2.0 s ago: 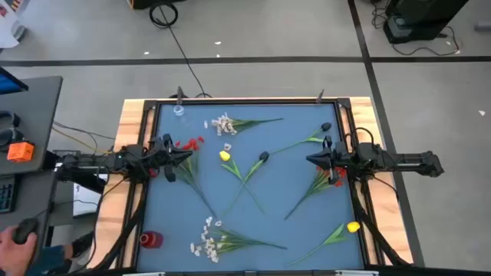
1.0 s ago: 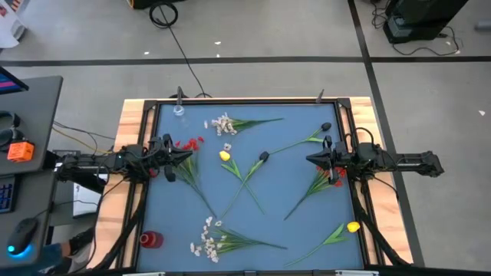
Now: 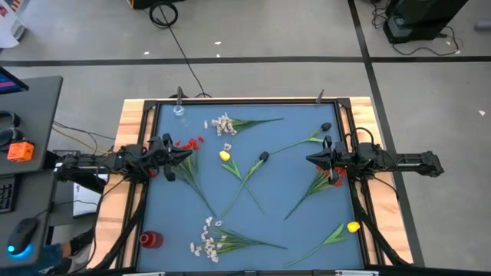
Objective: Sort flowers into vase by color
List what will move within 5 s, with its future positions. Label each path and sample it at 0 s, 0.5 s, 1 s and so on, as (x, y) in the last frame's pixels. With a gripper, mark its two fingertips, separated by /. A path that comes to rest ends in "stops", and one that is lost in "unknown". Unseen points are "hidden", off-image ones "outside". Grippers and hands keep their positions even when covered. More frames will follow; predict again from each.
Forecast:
white flower bunch: (235, 125) (235, 125) (235, 125) (235, 125) (235, 125) (235, 125) (234, 125) (234, 123) (237, 123) (250, 136) (257, 143)
robot's left gripper: (192, 151)/(192, 152) (189, 148)/(189, 149) (191, 149)/(192, 154) (209, 136)/(215, 142) (228, 114)/(233, 123) (232, 115)/(236, 123) (234, 119)/(235, 128) (231, 121)/(231, 122) (237, 116)/(237, 117) (251, 132)/(251, 133) (259, 137)/(258, 138)
robot's right gripper: (307, 158)/(307, 158) (314, 139)/(314, 138) (318, 129)/(318, 129) (315, 131)/(315, 131) (310, 139)/(310, 139) (310, 140)/(310, 140) (310, 140)/(309, 140) (310, 141)/(309, 141) (311, 140)/(310, 140) (299, 147)/(297, 146) (270, 167)/(269, 164)

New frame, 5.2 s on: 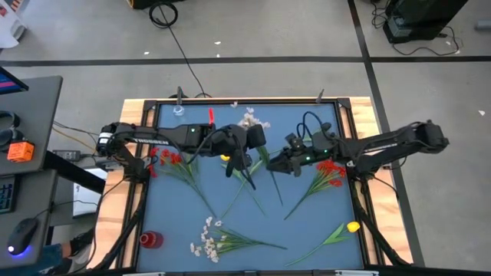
white flower bunch: (258, 143) (270, 125) (282, 108) (280, 110) (278, 113) (272, 111) (253, 103) (219, 97) (195, 94) (194, 92) (186, 89)
robot's left gripper: (260, 137)/(259, 137) (263, 134)/(260, 138) (239, 117)/(245, 138) (269, 123)/(272, 142) (281, 128)/(282, 138) (280, 130)/(280, 131) (256, 117)/(256, 118) (228, 111)/(228, 112) (208, 108)/(209, 108) (208, 108)/(209, 108) (200, 96)/(200, 97)
robot's right gripper: (267, 169)/(265, 166) (263, 174)/(263, 173) (270, 140)/(270, 140) (270, 138)/(271, 138) (270, 141)/(270, 140) (269, 144)/(271, 139) (294, 141)/(295, 135) (311, 133)/(312, 127) (310, 140)/(311, 133) stops

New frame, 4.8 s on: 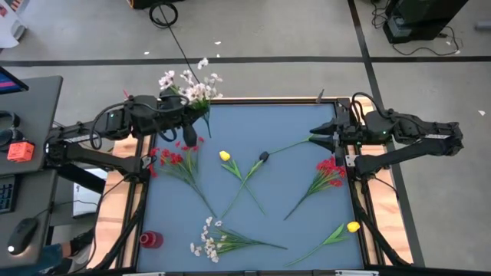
white flower bunch: (195, 93) (173, 83) (151, 74) (154, 75) (154, 74) (154, 74) (155, 75) (156, 77) (161, 81) (165, 85) (168, 88)
robot's left gripper: (207, 105)/(207, 106) (189, 87)/(190, 88) (162, 78)/(163, 78) (164, 80)/(165, 80) (164, 79)/(165, 79) (164, 79)/(165, 79) (166, 80)/(167, 81) (165, 83)/(166, 83) (169, 84)/(169, 84) (171, 85)/(176, 87) (169, 91)/(178, 94)

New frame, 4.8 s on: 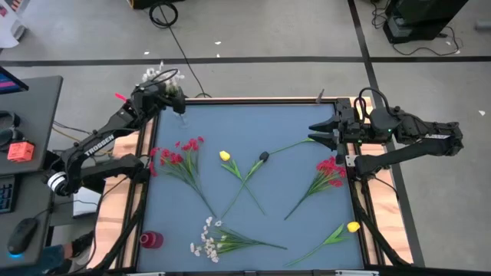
robot's left gripper: (170, 89)/(178, 92) (167, 97)/(176, 100) (163, 108)/(172, 110) (171, 127)/(179, 127) (184, 145)/(192, 144) (197, 153)/(205, 153) (207, 164)/(215, 165) (235, 175)/(240, 178) (243, 177)/(247, 178) (236, 166)/(239, 164) (237, 176)/(241, 173)

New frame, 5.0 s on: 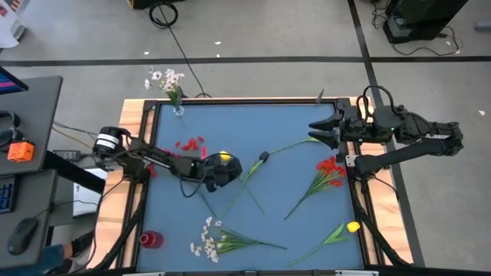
yellow tulip: (239, 176) (239, 179) (240, 182) (238, 184) (236, 184) (236, 183) (236, 182) (236, 183) (233, 175) (227, 163) (219, 148)
robot's left gripper: (237, 176)/(241, 173) (240, 173)/(242, 172) (236, 176)/(239, 175) (236, 176)/(239, 176) (234, 174)/(238, 174) (231, 176)/(235, 176) (228, 170)/(237, 170) (228, 173)/(233, 173) (230, 172)/(231, 172) (231, 159)/(232, 159) (226, 124)/(226, 124)
robot's right gripper: (310, 134)/(310, 127) (306, 133)/(306, 126) (298, 135)/(298, 128) (304, 138)/(303, 131) stops

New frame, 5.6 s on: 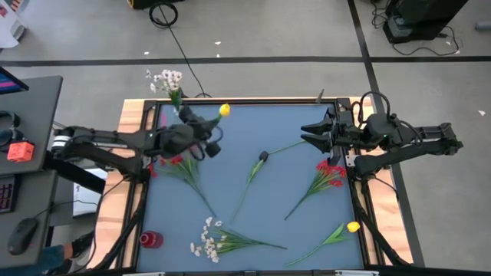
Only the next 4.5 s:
yellow tulip: (209, 130) (194, 121) (179, 112) (166, 103) (165, 99) (164, 94) (165, 95) (165, 97) (167, 102) (167, 102)
robot's left gripper: (218, 121)/(218, 121) (193, 110)/(193, 111) (170, 93)/(171, 94) (167, 92)/(167, 92) (163, 88)/(164, 89) (163, 86)/(164, 86) (163, 87)/(164, 88) (162, 92)/(165, 93) (165, 101)/(171, 103) (180, 137)/(185, 138)

